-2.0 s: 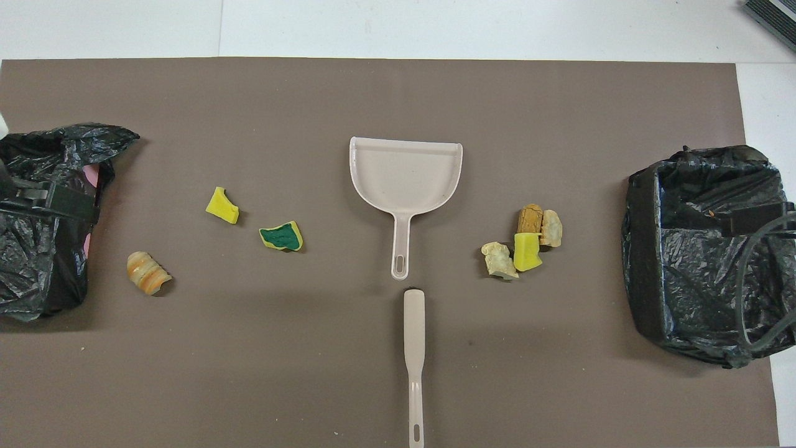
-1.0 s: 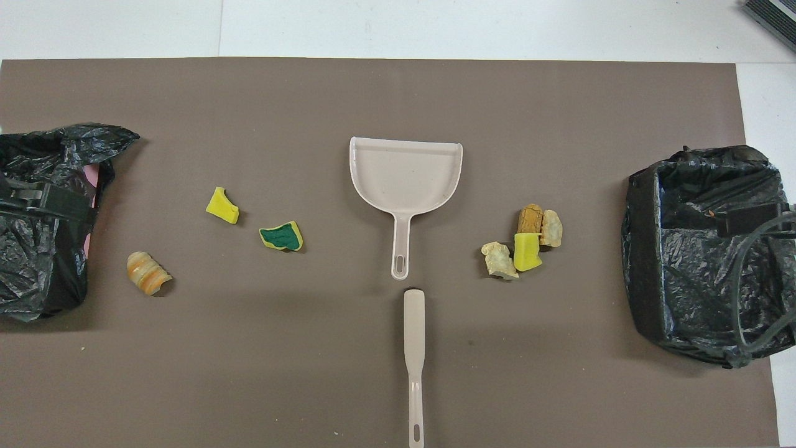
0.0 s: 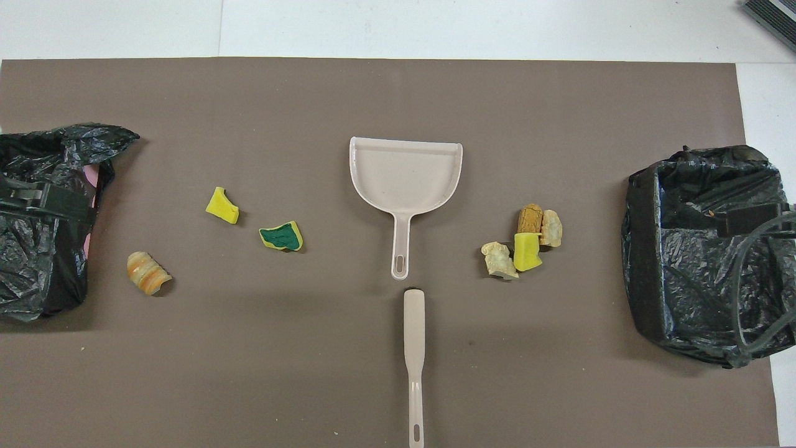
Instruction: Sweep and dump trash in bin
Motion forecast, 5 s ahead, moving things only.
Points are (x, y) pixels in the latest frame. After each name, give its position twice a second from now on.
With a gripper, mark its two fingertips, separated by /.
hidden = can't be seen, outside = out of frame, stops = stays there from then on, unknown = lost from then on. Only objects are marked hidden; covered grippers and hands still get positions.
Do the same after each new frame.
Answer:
beige hand brush: (414, 363) (414, 363) (414, 363) (414, 363) (414, 363) (414, 363) (414, 363) (414, 363) (414, 363) (414, 363) (391, 362)
robot's left gripper: (85, 215)/(17, 209) (85, 215)/(17, 209) (85, 214)/(17, 209) (104, 207)/(36, 198) (184, 241)/(125, 226) (288, 302)/(234, 283) (377, 347)/(326, 330) (429, 370)/(381, 355) (440, 397)/(394, 384) (431, 391)/(400, 384) (401, 385)/(387, 384)

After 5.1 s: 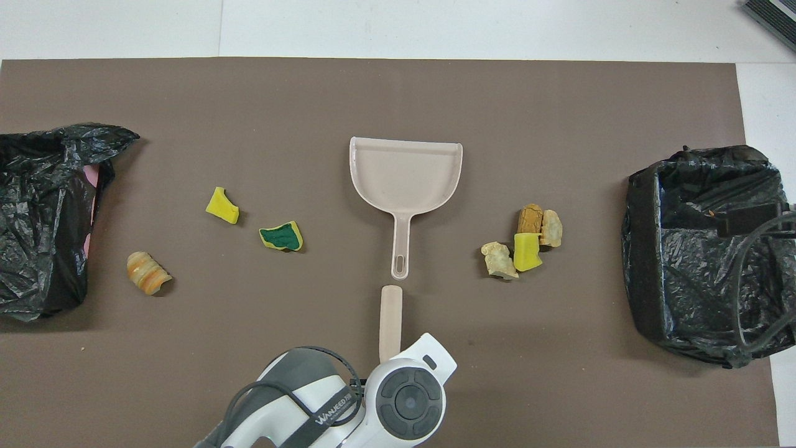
beige dustpan: (404, 187) (404, 187) (404, 187) (404, 187) (404, 187) (404, 187) (404, 187) (396, 183) (413, 189) (418, 241) (405, 258)
beige hand brush: (388, 362) (316, 334) (230, 300) (148, 302) (139, 307) (159, 296) (185, 284) (220, 287) (256, 298) (251, 272) (204, 245)
yellow sponge scrap: (223, 207) (223, 207) (223, 207) (223, 207) (223, 207) (223, 207) (223, 207) (243, 203) stops
green and yellow sponge piece: (281, 236) (281, 236) (281, 236) (281, 236) (281, 236) (281, 236) (281, 236) (288, 236) (321, 233) (327, 232) (327, 231)
striped bread roll piece: (148, 273) hidden hidden hidden hidden (179, 261) (217, 253) (256, 258) (292, 268) (298, 270) (298, 270)
robot's left gripper: (396, 385)/(383, 384) (340, 357)/(326, 360) (246, 319)/(233, 324) (164, 316)/(150, 324) (161, 322)/(147, 330) (170, 314)/(156, 318) (190, 304)/(176, 304) (222, 307)/(208, 305) (258, 318)/(245, 316) (260, 295)/(246, 294) (190, 262)/(176, 261)
robot's right gripper: outside/(731, 225) outside/(731, 225) outside/(723, 226) (643, 207)/(579, 218) (461, 229)/(409, 232) (434, 252)/(388, 247) (429, 253)/(394, 250) (423, 242)/(407, 245) (485, 237)/(472, 248) (507, 256)/(503, 272) (494, 263)/(491, 279)

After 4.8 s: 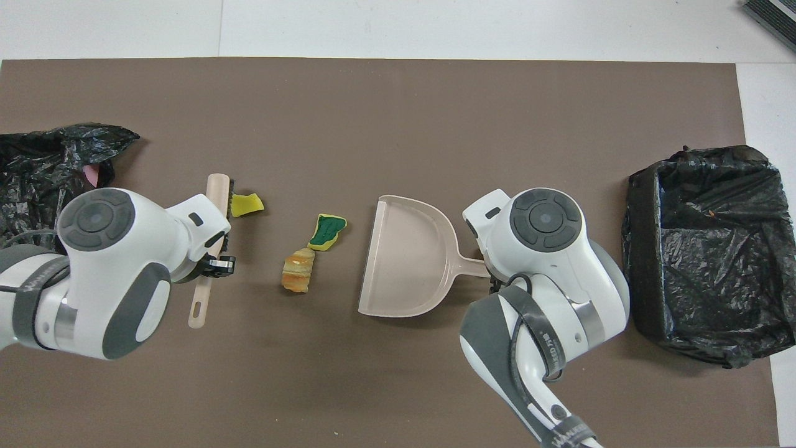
beige dustpan: (414, 258) (386, 259) (386, 259) (386, 259) (386, 259) (390, 254) (431, 235) (579, 208) (746, 225) (788, 258) (780, 260)
beige hand brush: (209, 248) (194, 240) (228, 249) (324, 292) (334, 292) (345, 285) (295, 267) (291, 303) (337, 338) (359, 357) (362, 356)
yellow sponge scrap: (244, 203) (244, 203) (263, 216) (360, 256) (368, 257) (385, 252) (416, 236) (560, 209) (730, 227) (772, 261) (758, 267)
green and yellow sponge piece: (327, 231) (327, 231) (327, 231) (387, 230) (389, 230) (394, 226) (434, 207) (581, 176) (750, 194) (779, 221) (764, 227)
striped bread roll piece: (298, 270) (298, 270) (298, 270) hidden hidden hidden (395, 273) (532, 246) (698, 264) (751, 302) (737, 309)
robot's left gripper: (217, 270)/(203, 270) (198, 262)/(185, 260) (271, 288)/(259, 285) (330, 315)/(317, 312) (359, 313)/(346, 313) (361, 283)/(348, 286) (304, 281)/(290, 285) (298, 322)/(285, 325) (352, 356)/(339, 359) (369, 375)/(356, 377) (377, 361)/(337, 369)
robot's right gripper: (503, 260)/(500, 277) (469, 271)/(464, 287) (469, 271)/(465, 286) (469, 270)/(465, 286) (470, 270)/(465, 286) (470, 270)/(465, 286) (501, 253)/(495, 269) (691, 240)/(683, 258) outside outside outside

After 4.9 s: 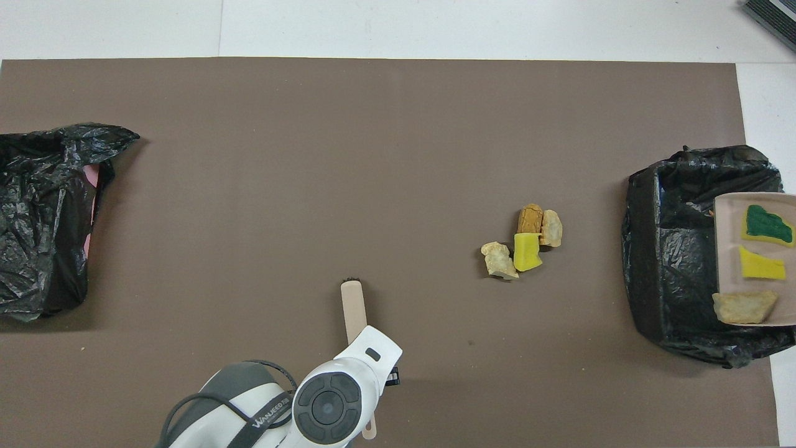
beige dustpan: (781, 259) (774, 264) (770, 270) (767, 274) (727, 257) (644, 212) (538, 172) (428, 144) (368, 143) (362, 151) (362, 153)
yellow sponge scrap: (761, 265) (744, 277) (731, 287) (724, 295) (733, 295) hidden hidden (739, 292) stops
green and yellow sponge piece: (767, 225) (749, 234) (724, 248) (706, 263) hidden hidden hidden (699, 269) stops
striped bread roll piece: (745, 306) (704, 320) (695, 316) stops
robot's left gripper: (378, 367)/(344, 373) (354, 325)/(308, 335) (299, 274)/(253, 275) (230, 227)/(183, 227) (183, 206)/(132, 205) (148, 208)/(89, 203) (122, 222)/(56, 215) (110, 227)/(42, 220) (104, 227)/(35, 220) (106, 227)/(37, 220) (112, 227)/(44, 220)
robot's right gripper: outside outside outside outside outside (746, 271)/(729, 288) (583, 250)/(563, 257) (447, 223)/(429, 224) (376, 214)/(360, 214) (372, 220)/(356, 219) (391, 225)/(352, 225)

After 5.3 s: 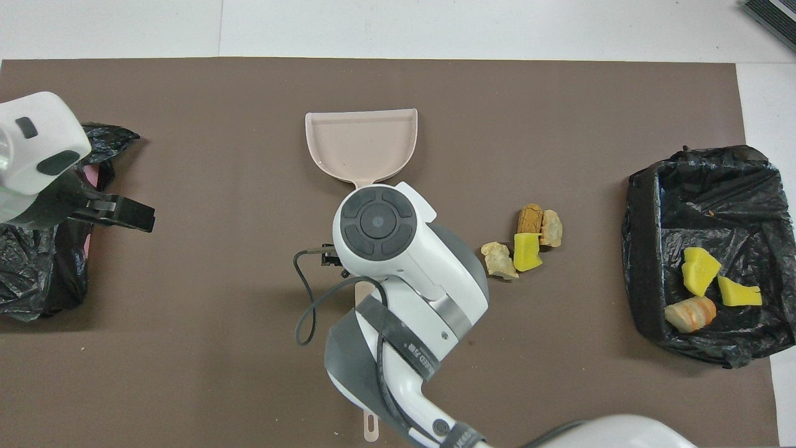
beige dustpan: (362, 154) (362, 154) (362, 154) (362, 154) (362, 154) (362, 156) (362, 155) (356, 154) (346, 154) (341, 172) (344, 196)
beige hand brush: (368, 356) (368, 356) (368, 356) (368, 356) (369, 355) (381, 347) (468, 304) (548, 268) (599, 265) (550, 274) (549, 280)
yellow sponge block: (527, 251) (527, 251) (527, 251) (527, 251) (527, 251) (527, 251) (527, 251) (527, 251) (526, 251) (508, 252) (505, 255)
brown nugget: (530, 220) (530, 220) (530, 220) (530, 220) (530, 220) (530, 220) (530, 220) (530, 220) (528, 221) (498, 223) (478, 224)
small pale bread piece: (551, 229) (551, 229) (551, 229) (551, 229) (551, 229) (551, 229) (551, 229) (551, 229) (549, 229) (519, 230) (502, 231)
robot's left gripper: (149, 221)/(84, 211) (246, 205)/(189, 195) (340, 199)/(291, 195) (371, 206)/(325, 203) (371, 203)/(334, 204) (368, 203)/(338, 204) (363, 206)/(346, 206) (357, 205)/(342, 204) (320, 212)/(304, 208) (290, 225)/(279, 213) (278, 243)/(272, 228)
robot's right gripper: (398, 260)/(346, 261) (397, 369)/(346, 373) (403, 392)/(355, 395) (397, 401)/(355, 404) (383, 402)/(370, 403) (406, 385)/(392, 385) (522, 340)/(506, 340) (624, 310)/(609, 311) (617, 312)/(603, 315) (556, 315)/(542, 318) (595, 313)/(579, 314)

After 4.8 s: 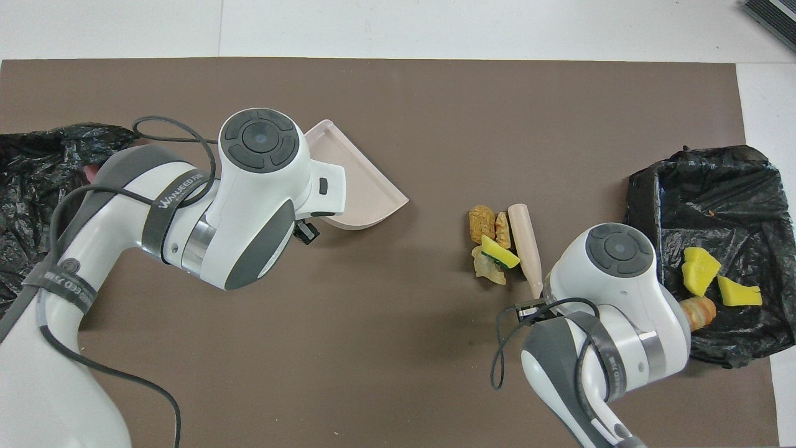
beige dustpan: (342, 185) (347, 216) (369, 230) (398, 247) (402, 249) (406, 250) (408, 250) (408, 249) (401, 244) (366, 220) (322, 195)
beige hand brush: (532, 275) (582, 289) (537, 291) (467, 283) (429, 281) (437, 272) (480, 251) (468, 255) (458, 261) (475, 300) (407, 356)
yellow sponge block: (499, 253) (517, 260) (513, 259) (442, 253) (402, 251) (395, 248) (407, 252) (409, 256) (402, 254) (365, 230) (320, 205)
brown nugget: (481, 224) (471, 225) (471, 225) (428, 219) (404, 220) (399, 221) (401, 221) (398, 222) (388, 219) (350, 196) (306, 169)
small pale bread piece: (502, 230) (502, 233) (502, 233) (452, 212) (446, 205) (449, 205) (446, 205) (425, 225) (408, 232) (371, 209) (327, 183)
pale crumpled food scrap: (488, 265) (495, 263) (494, 263) (425, 264) (397, 268) (395, 268) (406, 271) (409, 276) (402, 274) (363, 252) (318, 229)
robot's left gripper: (280, 240)/(272, 226) (281, 235)/(277, 220) (305, 241)/(303, 225) (335, 254)/(335, 239) (341, 258)/(341, 242) (342, 258)/(341, 243) (342, 259)/(341, 243) (343, 261)/(342, 246) (331, 255)/(330, 240) (294, 233)/(292, 218) (214, 200)/(213, 183)
robot's right gripper: (575, 307)/(561, 308) (602, 335)/(587, 336) (549, 335)/(535, 335) (455, 331)/(442, 330) (426, 331)/(413, 330) (531, 306)/(517, 310) (556, 263)/(544, 270) (490, 302)/(478, 306) (484, 309)/(471, 311) (491, 368)/(474, 369) (419, 425)/(404, 426)

